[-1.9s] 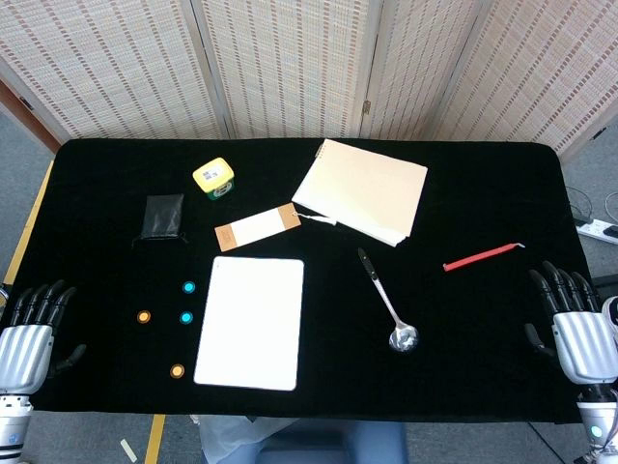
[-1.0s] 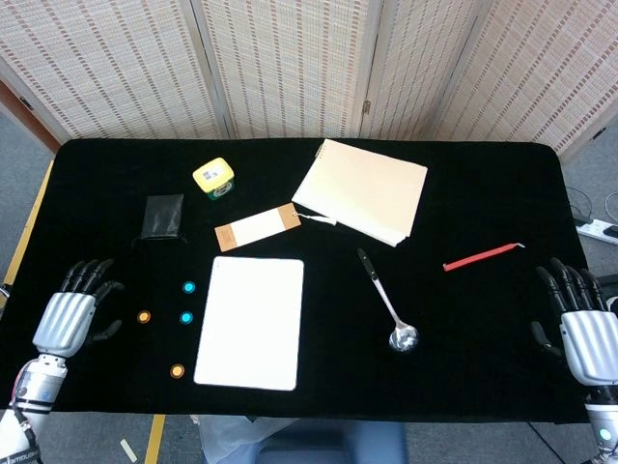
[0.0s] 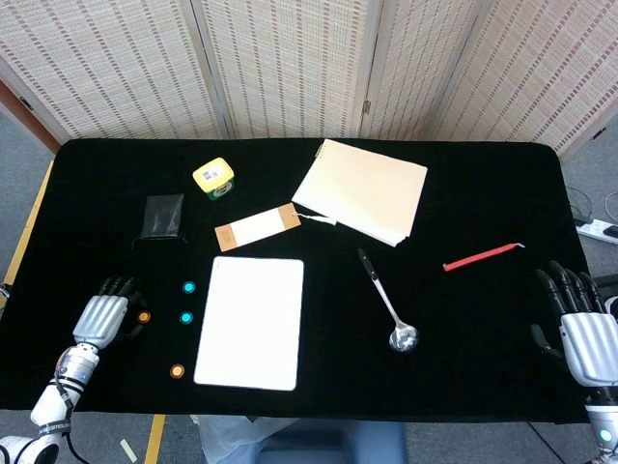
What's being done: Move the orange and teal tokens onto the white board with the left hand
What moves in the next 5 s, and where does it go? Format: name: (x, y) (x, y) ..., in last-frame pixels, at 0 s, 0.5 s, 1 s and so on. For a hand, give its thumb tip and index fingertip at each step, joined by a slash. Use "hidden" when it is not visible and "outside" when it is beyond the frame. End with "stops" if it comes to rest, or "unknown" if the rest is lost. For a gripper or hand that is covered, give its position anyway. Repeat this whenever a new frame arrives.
orange round token: (144, 316) (144, 316) (141, 315) (144, 314) (181, 313) (228, 327) stops
left robot hand: (142, 326)/(146, 304) (144, 324)/(147, 309) (143, 323)/(145, 309) (146, 322)/(149, 308) (182, 322)/(186, 307) (228, 334)/(237, 320) (194, 342)/(205, 321) (161, 371)/(171, 351) (179, 382)/(190, 362) (178, 380)/(186, 363) (178, 373)/(185, 357)
right robot hand: (534, 326)/(537, 271) (538, 327)/(542, 271) (537, 326)/(541, 271) (538, 327)/(543, 271) (547, 330)/(553, 274) (555, 333)/(565, 276) (544, 329)/(551, 274) (533, 326)/(537, 271) (536, 329)/(540, 274) (540, 330)/(546, 275) (542, 329)/(548, 274)

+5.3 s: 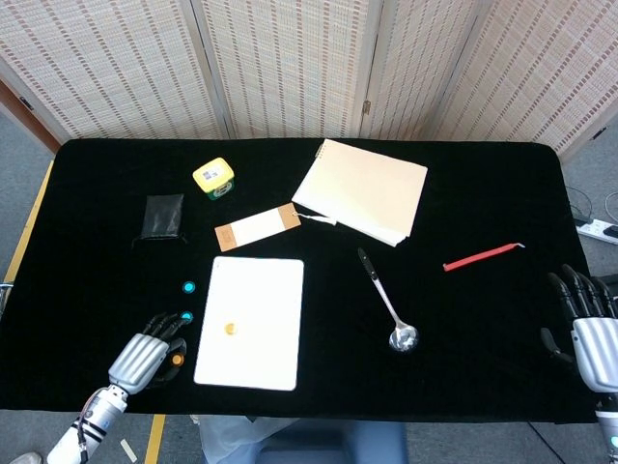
orange round token: (178, 360) (215, 339) (246, 331) (253, 331) stops
teal round token: (186, 317) hidden (186, 317) (186, 317) (186, 317) (186, 317) (186, 317) (186, 316) (189, 313) (213, 308) (231, 304)
left robot hand: (178, 368)/(183, 353) (215, 349)/(223, 334) (246, 340)/(254, 327) (252, 339)/(264, 321) (210, 326)/(221, 307) (188, 324)/(195, 307) (186, 326)/(191, 310) (185, 323)/(189, 309) (188, 320)/(192, 306) (212, 316)/(218, 302) (223, 310)/(232, 289)
right robot hand: (544, 329)/(549, 274) (545, 328)/(552, 273) (548, 328)/(555, 273) (551, 329)/(558, 273) (547, 326)/(553, 271) (545, 326)/(551, 271) (545, 327)/(551, 272) (545, 327)/(551, 272) (545, 327)/(552, 272) (552, 329)/(560, 274) (555, 329)/(565, 274)

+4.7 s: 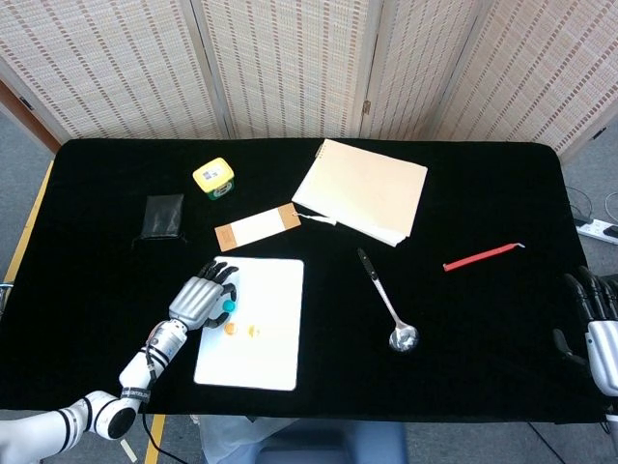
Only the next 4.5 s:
teal round token: hidden hidden (189, 287) (189, 287) (190, 286) (192, 287) (207, 289) (252, 303) (256, 306) (258, 306)
left robot hand: (227, 314)/(234, 300) (220, 307)/(231, 282) (186, 293)/(191, 276) (186, 295)/(191, 280) (188, 294)/(191, 280) (189, 295)/(193, 280) (205, 297)/(209, 283) (249, 311)/(256, 296) (252, 312)/(261, 296) (253, 313)/(267, 285)

